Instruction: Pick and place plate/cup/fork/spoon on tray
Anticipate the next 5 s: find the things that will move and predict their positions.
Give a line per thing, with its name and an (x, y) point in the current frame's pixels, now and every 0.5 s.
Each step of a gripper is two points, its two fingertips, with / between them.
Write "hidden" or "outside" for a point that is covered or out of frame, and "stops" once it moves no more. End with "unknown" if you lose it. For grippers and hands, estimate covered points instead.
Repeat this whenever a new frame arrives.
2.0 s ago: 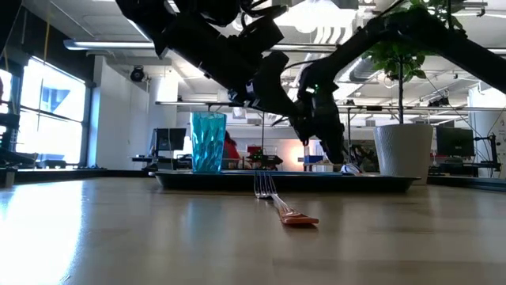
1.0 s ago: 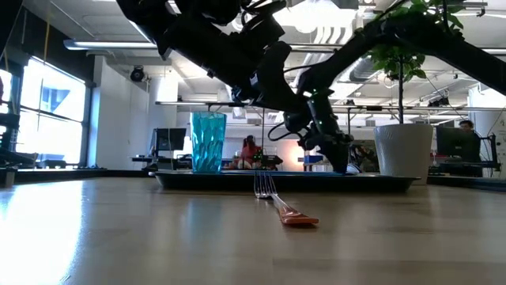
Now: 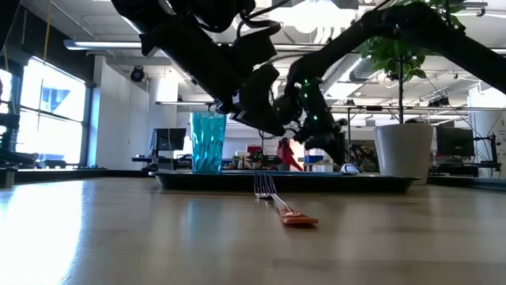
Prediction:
black tray: (285, 181) (285, 181) (285, 181) (285, 181) (285, 181) (290, 182) (296, 183) stops
translucent blue cup: (208, 142) (208, 142) (208, 142) (208, 142) (208, 142) (212, 142) (217, 142) stops
flat blue plate: (281, 173) (281, 173) (281, 173) (281, 173) (281, 173) (286, 174) (291, 174) stops
robot's left gripper: (282, 132)/(285, 133) (265, 138)/(268, 139) (270, 110)/(273, 110) (275, 113)/(277, 112) (275, 112)/(277, 112) (274, 113)/(277, 113) (274, 114)/(276, 114) (274, 114)/(276, 114) (269, 122)/(271, 122) (275, 117)/(278, 116) (269, 125)/(271, 125)
robot's right gripper: (340, 163)/(342, 161) (301, 139)/(303, 138) (329, 158)/(332, 156) (336, 165)/(342, 163) (340, 178)/(344, 176) (343, 180)/(344, 180) (362, 182)/(362, 182) (375, 171)/(375, 171) (385, 181)/(385, 181) (345, 175)/(345, 174) (405, 156)/(405, 156)

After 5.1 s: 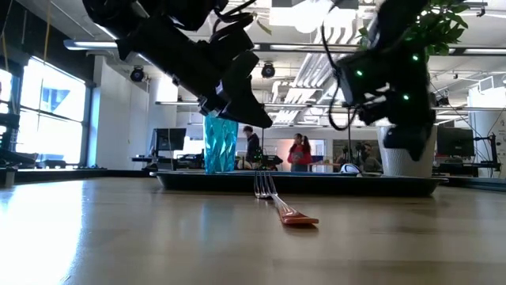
metal fork: (281, 203) (281, 203) (281, 203) (281, 203) (281, 203) (282, 204) (284, 205) (294, 186) (310, 153) (322, 137) (324, 166)
black tray: (300, 184) (285, 183) (276, 183) (271, 182) (263, 181) (257, 180) stops
translucent blue cup: (221, 142) (215, 142) (211, 142) (207, 142) (200, 141) (195, 141) stops
flat blue plate: (294, 174) (285, 174) (278, 174) (273, 174) (263, 172) (257, 172) stops
robot's left gripper: (269, 125)/(272, 124) (268, 120)/(270, 119) (265, 125)/(267, 125) (256, 128)/(259, 129) (259, 123)/(262, 124) (232, 118)/(235, 119) (207, 101)/(209, 102) (216, 90)/(218, 90) (219, 88)/(221, 88) (226, 88)/(228, 88) (226, 90)/(228, 89)
robot's right gripper: (418, 159)/(418, 159) (397, 180)/(397, 180) (348, 157)/(348, 157) (380, 153)/(380, 153) (387, 189)/(387, 189) (312, 131)/(314, 134) (268, 168)/(287, 169) (294, 208)/(308, 205) (344, 126)/(345, 126) (320, 144)/(320, 144) (323, 168)/(324, 168)

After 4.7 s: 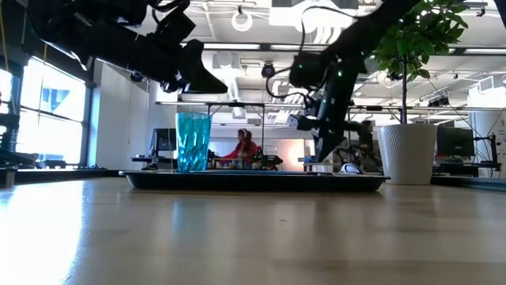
metal fork: (320, 158) (327, 172) (329, 174) (329, 174) (329, 174) (329, 174) (329, 174) (329, 174) (329, 174) (333, 174) (334, 174)
robot's left gripper: (226, 90)/(228, 89) (226, 90)/(228, 89) (229, 80)/(230, 79) (231, 55)/(231, 53) (230, 60)/(231, 58) (226, 76)/(227, 74) (218, 109)/(219, 108) stops
robot's right gripper: (317, 161)/(317, 161) (324, 168)/(326, 168) (300, 143)/(302, 143) (293, 119)/(293, 121) (284, 104)/(284, 106) (290, 111)/(293, 113) (309, 151)/(311, 152) (337, 168)/(340, 168) (335, 172)/(336, 172) (344, 184)/(344, 184) (335, 178)/(335, 178)

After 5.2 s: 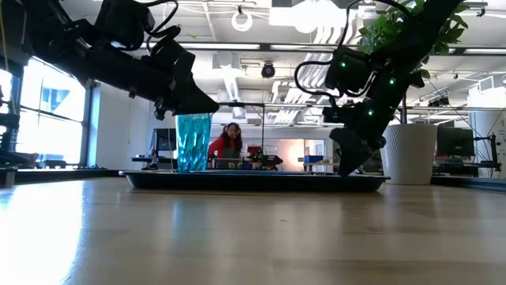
metal fork: (334, 174) (337, 174) (342, 175) stops
robot's left gripper: (218, 109)/(219, 108) (217, 110)/(219, 109) (216, 113)/(218, 112) (216, 110)/(218, 109) (219, 63)/(220, 61) (189, 50)/(189, 50) (163, 45)/(163, 45) (155, 35)/(155, 35) (150, 17)/(150, 17) (131, 37)/(131, 37) (132, 65)/(132, 65)
robot's right gripper: (339, 178)/(339, 178) (338, 184)/(338, 184) (344, 187)/(344, 187) (335, 147)/(335, 147) (320, 24)/(320, 24) (374, 6)/(374, 6) (417, 7)/(417, 7) (412, 41)/(412, 41) (413, 63)/(413, 63) (415, 63)/(415, 63) (413, 67)/(413, 67)

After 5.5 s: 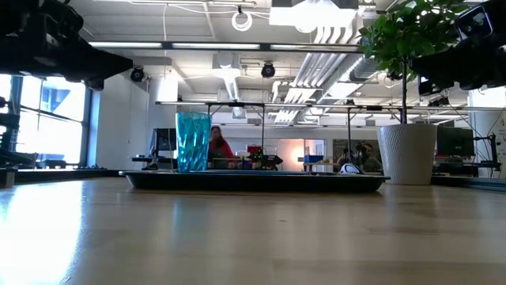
robot's left gripper: (133, 65)/(133, 65) (137, 75)/(137, 75) stops

